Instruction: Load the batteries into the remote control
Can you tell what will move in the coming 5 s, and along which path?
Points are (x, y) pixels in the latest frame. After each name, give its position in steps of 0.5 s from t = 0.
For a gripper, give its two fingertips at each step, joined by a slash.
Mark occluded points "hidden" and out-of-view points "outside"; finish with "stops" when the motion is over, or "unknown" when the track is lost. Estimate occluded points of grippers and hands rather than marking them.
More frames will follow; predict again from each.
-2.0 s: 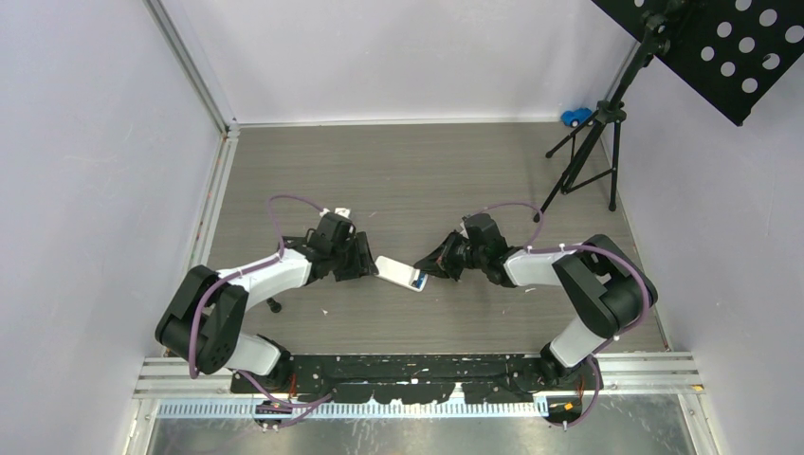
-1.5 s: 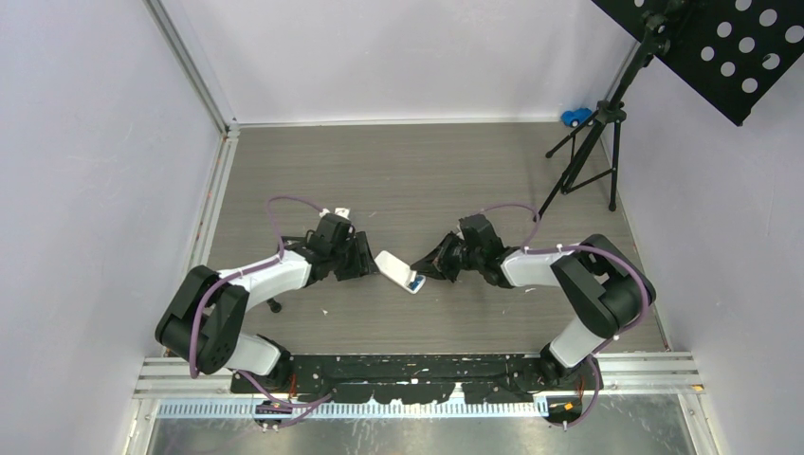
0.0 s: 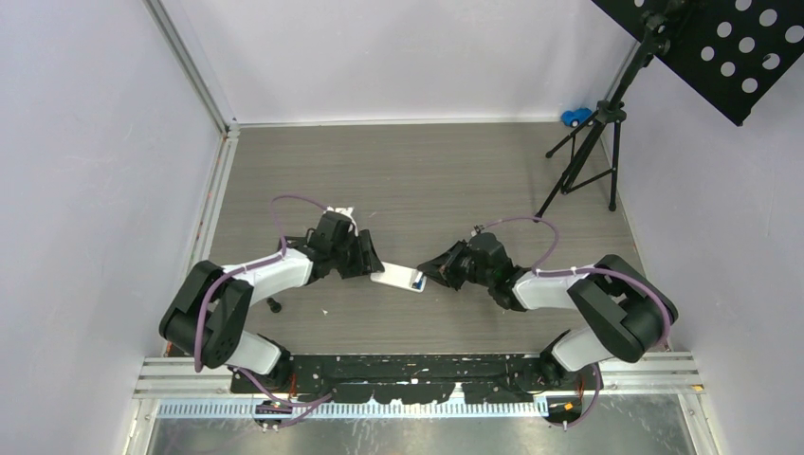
robot's right gripper: (419, 268)/(420, 269) (417, 271)/(418, 272) (416, 270)/(417, 271) (416, 269)/(416, 270) (418, 273)/(422, 278) (419, 273)/(424, 277) (419, 273)/(423, 276) (424, 278)/(430, 282) stops

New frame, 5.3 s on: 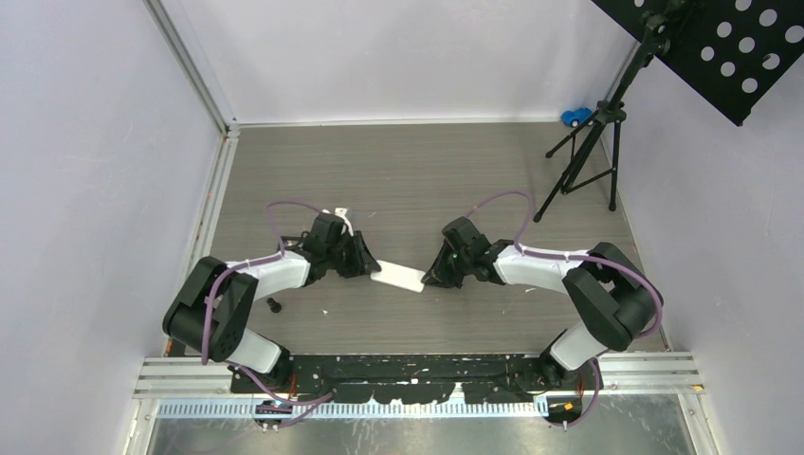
short white remote control: (398, 277) (397, 274) (400, 274) (401, 274) (401, 274) (407, 267) (427, 242) (457, 203) stops
small white battery cover: (416, 282) (415, 283) (417, 282) (418, 282) (418, 282) (422, 277) (436, 255) (458, 217) stops
long white remote control: (338, 235) (338, 235) (338, 235) (338, 235) (338, 235) (338, 235) (338, 235) (338, 235) (342, 234) (359, 231) (394, 216)
robot's left gripper: (374, 271)/(380, 268) (374, 265)/(381, 262) (356, 260)/(384, 250) (320, 245)/(353, 233) (314, 246)/(347, 233) (313, 249)/(344, 233) (316, 249)/(346, 232) (322, 241)/(347, 231) (330, 240)/(340, 237) (365, 234)/(372, 231) (412, 213)/(415, 209)
robot's right gripper: (423, 281)/(425, 282) (421, 283)/(424, 284) (411, 255)/(432, 256) (396, 270)/(423, 250) (399, 285)/(420, 259) (400, 281)/(416, 264) (422, 243)/(440, 234) (450, 198)/(470, 197) (443, 202)/(473, 203) (426, 202)/(456, 207) (421, 187)/(436, 199)

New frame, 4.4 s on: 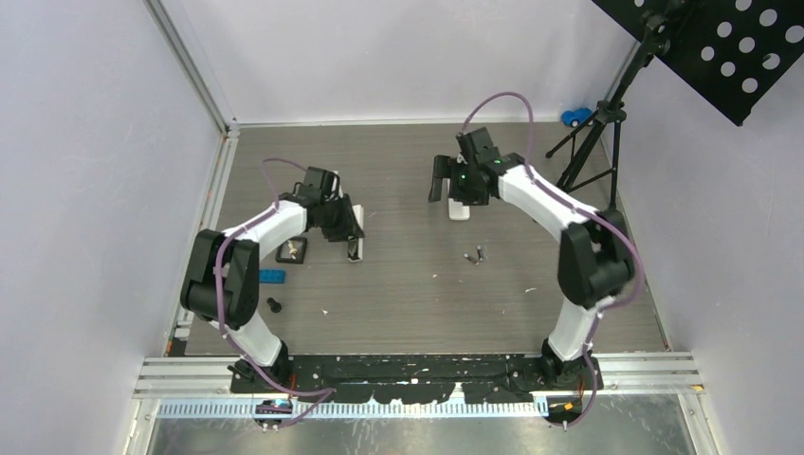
long white remote control: (356, 233) (390, 218) (419, 205) (423, 200) (439, 208) (445, 214) (449, 220) (448, 223) (443, 225) (421, 214) (414, 213)
long white battery cover: hidden hidden (420, 204) (424, 199) (439, 206) (446, 213) (450, 220) (450, 223) (445, 224) (423, 214) (415, 213)
robot's left gripper: (354, 238)/(362, 235) (410, 214)/(413, 210) (422, 211)/(422, 206) (426, 211)/(424, 202) (404, 191)/(416, 193) (401, 206)/(412, 237) (427, 221)/(431, 250) (435, 223)/(438, 237) (430, 221)/(435, 234) (395, 199)/(402, 209) (396, 207)/(397, 218)
robot's right gripper: (430, 200)/(462, 204) (420, 190)/(437, 202) (417, 184)/(423, 195) (423, 180)/(425, 187) (444, 187)/(448, 198) (452, 197)/(455, 211) (453, 211)/(456, 225) (452, 214)/(455, 228) (444, 202)/(459, 234) (451, 216)/(464, 233) (446, 209)/(449, 225)

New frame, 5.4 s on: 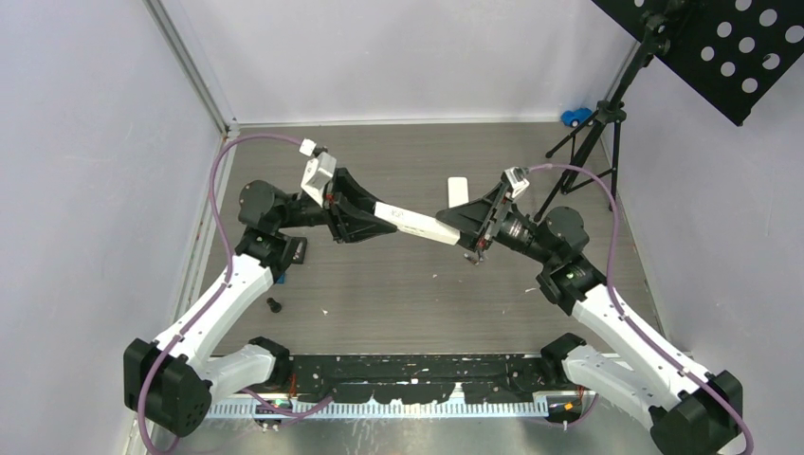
long white remote control: (417, 222) (417, 221) (419, 228) (420, 230) (419, 227) (408, 206) (410, 212) (410, 213) (402, 211) (392, 207) (387, 202)
long white battery cover: (418, 222) (418, 220) (420, 227) (421, 229) (420, 227) (410, 206) (412, 211) (411, 211) (418, 208) (427, 212) (433, 245)
robot's left gripper: (397, 212)/(396, 224) (396, 209)/(395, 222) (395, 217)/(395, 230) (396, 218)/(396, 230) (396, 217)/(397, 228) (385, 196)/(387, 207) (388, 203)/(390, 214) (389, 205)/(390, 217) (385, 204)/(388, 214) (370, 202)/(376, 210) (346, 190)/(355, 195)
robot's right gripper: (438, 214)/(436, 225) (435, 217)/(432, 222) (440, 221)/(438, 224) (440, 221)/(440, 224) (445, 223)/(443, 225) (453, 220)/(454, 228) (455, 215)/(457, 226) (448, 212)/(448, 215) (451, 205)/(451, 205) (477, 203)/(477, 203) (472, 251)/(472, 251)

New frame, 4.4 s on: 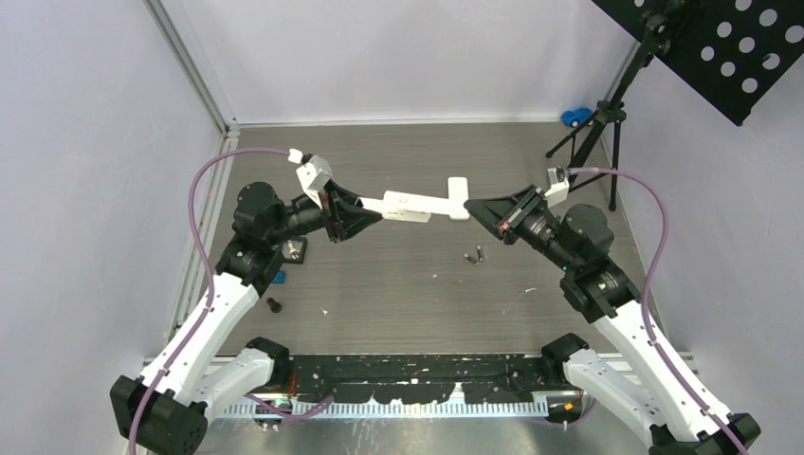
long white remote control: (393, 209) (388, 203) (383, 197) (399, 203) (408, 203) (408, 205) (409, 216) (407, 223) (405, 225) (411, 217) (417, 196)
long white battery cover: (426, 204) (432, 237) (437, 270) (438, 278) stops
robot's left gripper: (375, 203)/(381, 213) (346, 191)/(356, 196) (361, 191)/(369, 197) (383, 201)/(387, 210) (385, 196)/(387, 207) (382, 195)/(385, 206) (386, 210)/(386, 223) (384, 214)/(384, 227) (382, 217)/(382, 231) (369, 183)/(382, 217) (367, 180)/(383, 195)
robot's right gripper: (468, 202)/(468, 203) (476, 233)/(476, 233) (466, 271)/(473, 279) (446, 237)/(456, 251) (448, 211)/(437, 224) (459, 210)/(445, 220) (439, 208)/(429, 219) (425, 221)/(415, 229) (422, 219)/(418, 223) (433, 211)/(429, 214) (441, 191)/(439, 193)

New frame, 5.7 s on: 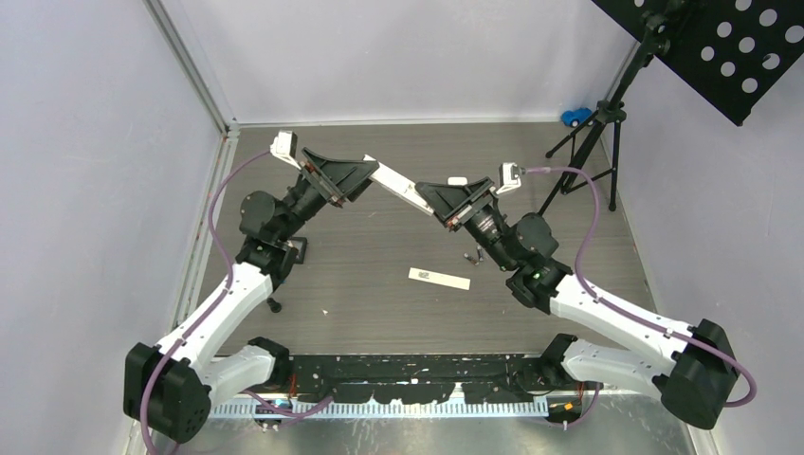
long white remote control: (401, 185) (394, 188) (387, 199) (390, 248) (393, 260) (394, 260) (394, 260) (396, 258) (401, 253) (404, 244) (408, 239)
small dark battery: (479, 253) hidden hidden (479, 253) (479, 253) (479, 253) (479, 253) (479, 253) hidden (417, 237) (411, 249)
robot's left gripper: (379, 169)/(377, 161) (387, 174)/(386, 168) (383, 183)/(384, 179) (393, 233)/(397, 235) (399, 245)/(401, 247) (401, 245)/(403, 248) (401, 245)/(403, 247) (400, 245)/(403, 246) (403, 239)/(407, 239) (408, 228)/(410, 227) (411, 223)/(412, 220)
robot's right gripper: (417, 184)/(418, 187) (409, 188)/(411, 192) (408, 196)/(416, 206) (457, 228)/(475, 234) (484, 249)/(499, 254) (482, 250)/(494, 252) (482, 253)/(489, 254) (487, 250)/(487, 250) (453, 219)/(454, 219) (416, 236)/(416, 236) (413, 244)/(413, 244)

